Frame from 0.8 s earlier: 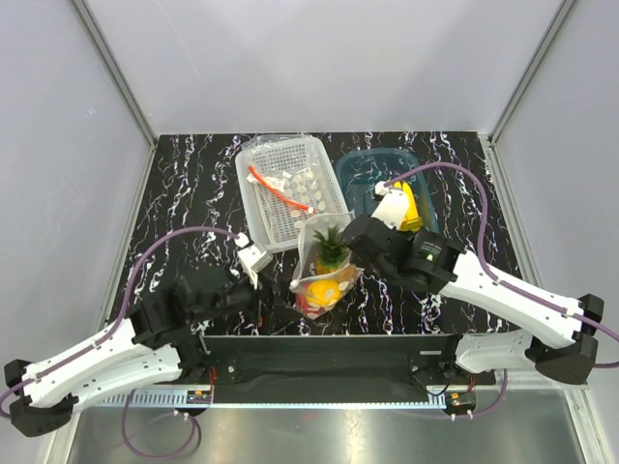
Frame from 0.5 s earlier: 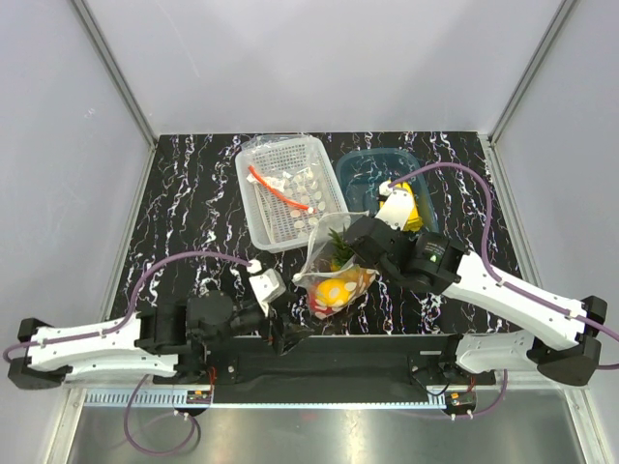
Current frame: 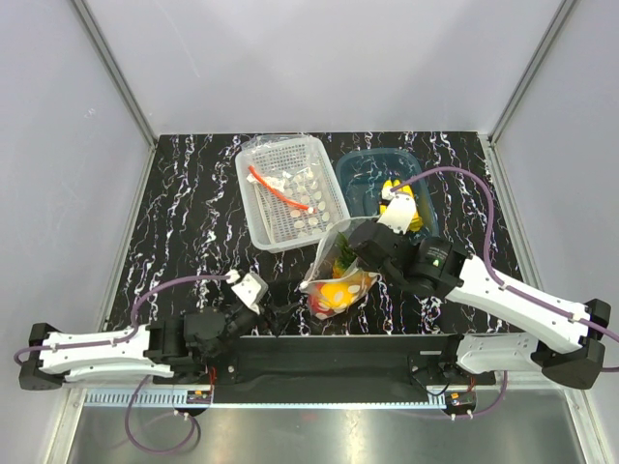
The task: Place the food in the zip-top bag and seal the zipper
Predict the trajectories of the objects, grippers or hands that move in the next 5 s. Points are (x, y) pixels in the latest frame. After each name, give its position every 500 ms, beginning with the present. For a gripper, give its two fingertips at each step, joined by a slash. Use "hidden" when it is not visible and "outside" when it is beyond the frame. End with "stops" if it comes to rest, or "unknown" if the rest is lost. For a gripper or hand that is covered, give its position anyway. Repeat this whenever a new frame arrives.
polka-dot zip-top bag of toy fruit: (339, 268) (338, 268) (335, 267) (332, 273) (332, 281) (332, 281) (330, 281) (312, 280) (297, 279) (291, 277) (292, 276)
robot's left gripper: (279, 281)/(300, 302) (292, 277)/(310, 296) (300, 277)/(302, 279) (288, 266)/(288, 266) (298, 269)/(298, 269) (295, 270)/(295, 270) (293, 269)/(293, 269) (268, 256)/(268, 256) (243, 252)/(243, 252) (242, 252)/(242, 252) (233, 242)/(259, 246)
robot's right gripper: (364, 249)/(364, 249) (362, 248)/(362, 248) (360, 246)/(360, 246) (334, 249)/(351, 242) (295, 266)/(301, 248) (289, 274)/(289, 264) (288, 268)/(288, 267) (297, 259)/(297, 257) (328, 265)/(329, 263) (343, 272)/(343, 270) (326, 270)/(337, 245)

